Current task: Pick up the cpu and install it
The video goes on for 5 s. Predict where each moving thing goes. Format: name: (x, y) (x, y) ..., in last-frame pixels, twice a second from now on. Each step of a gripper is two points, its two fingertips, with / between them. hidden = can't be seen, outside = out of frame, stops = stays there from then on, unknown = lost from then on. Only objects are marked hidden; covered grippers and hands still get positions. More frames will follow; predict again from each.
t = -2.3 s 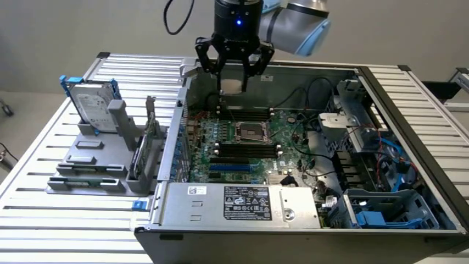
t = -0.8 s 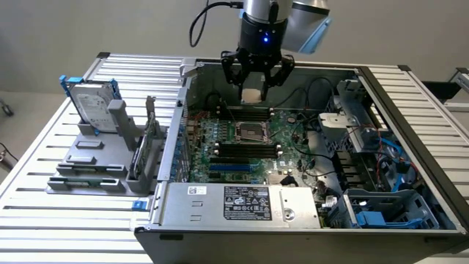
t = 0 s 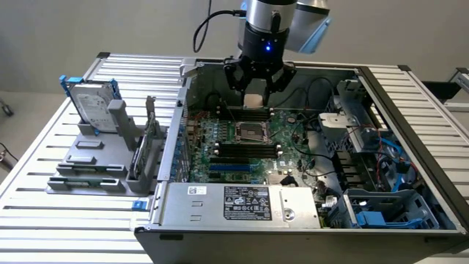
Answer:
silver square CPU: (254, 101) (254, 104) (254, 107) (255, 108) stops
gripper: (263, 103)/(243, 103) (264, 107)/(244, 106) (264, 109)/(244, 108) (264, 110)/(245, 109) (265, 111)/(246, 110) stops

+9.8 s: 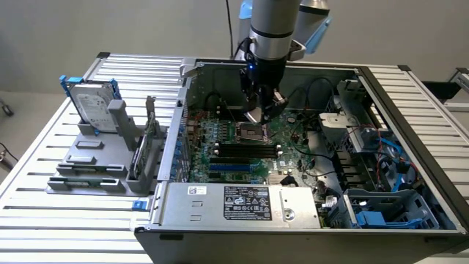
silver square CPU: (256, 115) (256, 116) (256, 116) (256, 117) (256, 118) (256, 120) (256, 121) (255, 121) (255, 122) stops
gripper: (264, 122)/(252, 111) (263, 123)/(253, 111) (262, 124)/(253, 112) (261, 125)/(254, 112) (260, 126)/(254, 113) (259, 128)/(255, 114) (258, 129)/(255, 116) (257, 130)/(254, 117) (256, 131)/(253, 118) (253, 132)/(251, 118) (252, 133)/(251, 120)

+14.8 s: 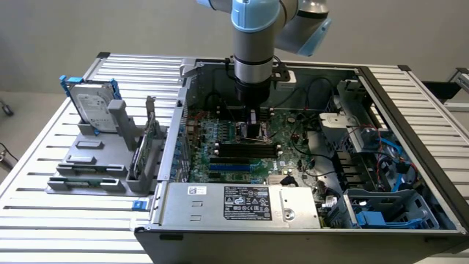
gripper: (252, 139)/(251, 124) (252, 138)/(251, 122) (252, 136)/(251, 124) (250, 132)/(250, 126) (248, 129)/(248, 129) (244, 129)/(244, 129) (240, 130)/(240, 129) (236, 129)/(236, 129) stops

